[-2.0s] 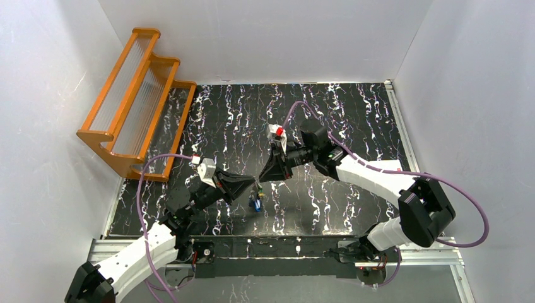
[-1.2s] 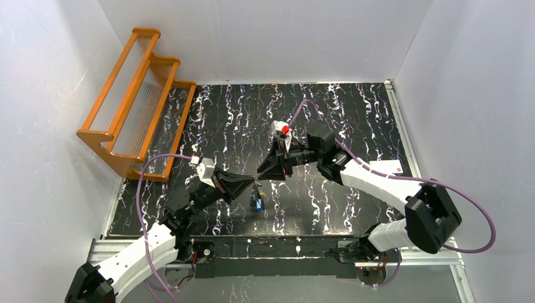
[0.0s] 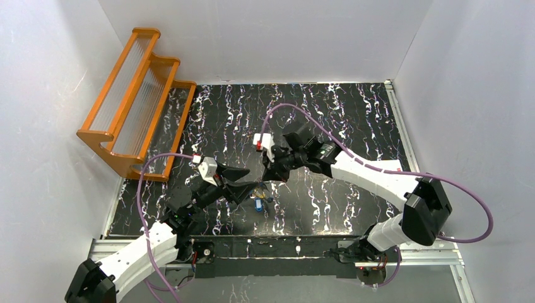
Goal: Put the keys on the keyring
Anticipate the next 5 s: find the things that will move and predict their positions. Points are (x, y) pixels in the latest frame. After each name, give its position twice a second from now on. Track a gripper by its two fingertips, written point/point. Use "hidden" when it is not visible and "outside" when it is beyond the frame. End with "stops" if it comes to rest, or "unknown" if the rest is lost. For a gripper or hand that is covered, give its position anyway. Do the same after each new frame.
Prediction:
metal keyring plate: (262, 187) (253, 174) (266, 178) (278, 162) (266, 172) (263, 185) (264, 185) (263, 185) (267, 188) (271, 191) (273, 193)
key with green tag: (268, 199) (258, 186) (262, 188) (279, 165) (269, 174) (256, 191) (259, 195) (259, 195) (265, 199) (270, 202) (274, 205)
key with blue tag: (258, 204) (258, 203) (258, 202) (276, 171) (274, 168) hidden (257, 167) (257, 167) (257, 168) stops
key with yellow tag: (260, 196) (262, 195) (258, 193) (285, 172) (288, 172) hidden (264, 158) (267, 156) (265, 158) (264, 161) (263, 162)
robot's left gripper: (250, 171)/(257, 181) (244, 169)/(253, 179) (238, 169)/(249, 178) (236, 168)/(248, 177) (233, 166)/(245, 176) (233, 170)/(245, 178) (231, 175)/(245, 180) (231, 181)/(246, 182) stops
robot's right gripper: (262, 179)/(262, 179) (259, 176)/(259, 176) (267, 164)/(267, 164) (281, 147)/(281, 147) (262, 166)/(262, 166) (254, 181)/(257, 172) (260, 174)/(269, 160) (263, 185)/(268, 180) (257, 198)/(263, 194) (269, 208)/(276, 203) (267, 182)/(275, 177)

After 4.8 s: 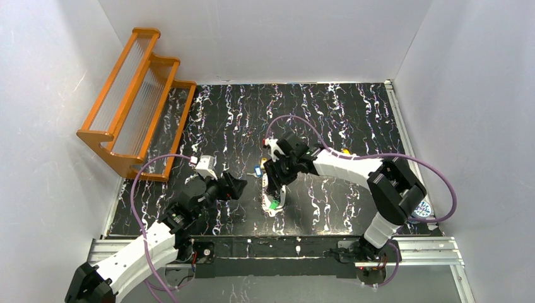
robot's left gripper: (231, 179)/(246, 180) (234, 183)/(248, 183) (236, 185)/(249, 184) (237, 186)/(250, 185) (244, 189)/(253, 189) stops
robot's right gripper: (269, 190)/(277, 185) (265, 182)/(271, 180) (261, 178)/(267, 176) (261, 177)/(266, 175) (264, 180)/(266, 179) (259, 180)/(261, 179) (262, 178)/(266, 177) (259, 181)/(261, 180) stops

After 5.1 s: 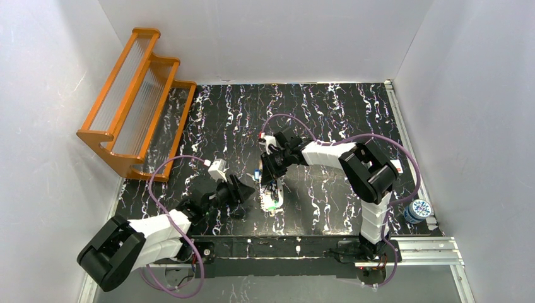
robot's left gripper: (246, 189)/(254, 189) (248, 191)/(255, 190) (250, 188)/(256, 187) (257, 184)/(261, 184) (262, 186)/(264, 186) (261, 181)/(264, 181) (253, 180)/(256, 180) (255, 192)/(258, 192) (260, 193)/(261, 192) (252, 185)/(257, 185) (258, 182)/(263, 182)

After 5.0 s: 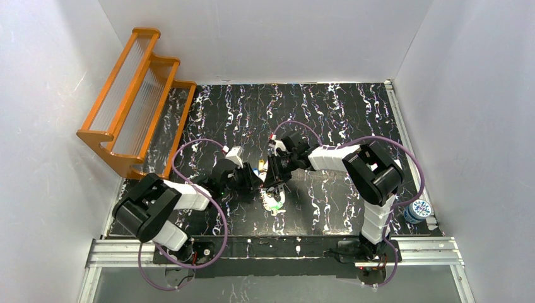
metal keyring plate: (273, 193) (273, 193) (273, 193) (271, 191) (277, 183) (268, 167) (270, 179) (268, 182) (269, 185) stops
key with green tag: (277, 207) (277, 207) (277, 207) (282, 208) (287, 208) (269, 169) (268, 162) (272, 166) (270, 169) (269, 173) (268, 177)
key with blue tag: (256, 173) (256, 173) (256, 173) (253, 175) (255, 173) (269, 170) (268, 189) (267, 191) (272, 194) (273, 197) (270, 198)
key with yellow tag: (261, 165) (261, 165) (261, 165) (258, 165) (257, 165) (263, 171) (270, 185) (268, 187) (271, 191) (273, 194) (273, 196)
robot's left gripper: (259, 182)/(263, 182) (260, 188)/(263, 187) (261, 190)/(263, 190) (260, 192)/(262, 191) (258, 176)/(262, 177) (249, 168)/(255, 170) (245, 162)/(252, 165) (251, 165)/(256, 167) (248, 164)/(254, 166) (260, 169)/(264, 173) (265, 178)/(267, 182)
robot's right gripper: (263, 186)/(266, 186) (263, 187)/(266, 187) (262, 186)/(264, 187) (262, 186)/(262, 186) (270, 178)/(270, 178) (273, 155)/(273, 155) (275, 166)/(275, 166) (273, 170)/(273, 170) (272, 174)/(272, 174) stops

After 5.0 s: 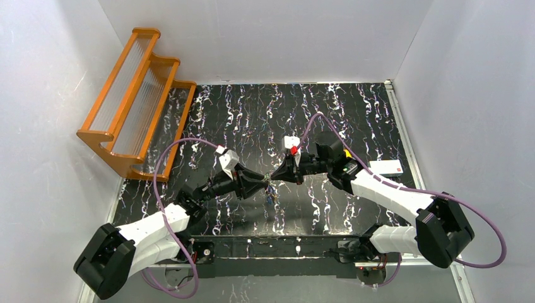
metal keyring plate: (270, 188) (270, 189) (270, 189) (270, 189) (269, 190) (269, 194) (276, 210) (283, 213) stops
key with blue tag: (270, 198) (273, 199) (276, 200) (277, 200) (273, 200) (268, 202) (274, 220) (280, 221) (280, 221) (280, 221) hidden
robot's left gripper: (265, 178)/(267, 182) (261, 179)/(263, 182) (265, 184)/(266, 187) (266, 181)/(267, 183) (267, 181)/(267, 181) (265, 178)/(265, 178) (265, 178)/(265, 178) (259, 178)/(261, 182) (253, 183)/(260, 188) (257, 192)/(262, 194) (286, 208)/(291, 213)
robot's right gripper: (271, 177)/(271, 177) (270, 178)/(270, 178) (270, 179)/(270, 179) (270, 179)/(270, 179) (270, 179)/(270, 179) (269, 178)/(269, 178) (270, 183)/(270, 168) (274, 178)/(279, 165) (291, 195)/(300, 193) (294, 215)/(304, 215) (297, 203)/(306, 206)

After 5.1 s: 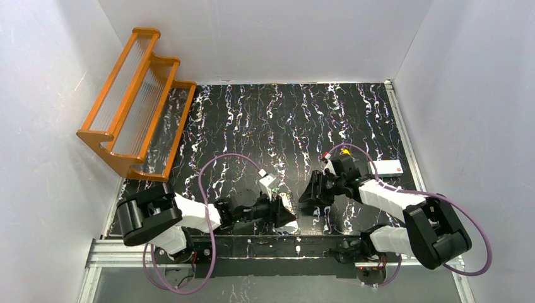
metal keyring plate: (283, 213) (283, 213) hidden hidden hidden hidden hidden (278, 218) stops
robot's left gripper: (290, 211)/(296, 216) (295, 214)/(302, 218) (297, 217)/(302, 221) (297, 218)/(302, 221) (299, 220)/(301, 222) (299, 217)/(303, 219) (300, 216)/(300, 216) (283, 207)/(283, 207) (275, 204)/(275, 204) (276, 207)/(276, 207) (277, 209)/(277, 209)
robot's right gripper: (299, 200)/(308, 204) (300, 199)/(310, 203) (300, 199)/(309, 204) (299, 200)/(309, 204) (299, 199)/(309, 204) (299, 199)/(308, 203) (297, 197)/(307, 201) (293, 181)/(302, 180) (289, 184)/(292, 174) (283, 210)/(281, 198) (280, 212)/(278, 201)

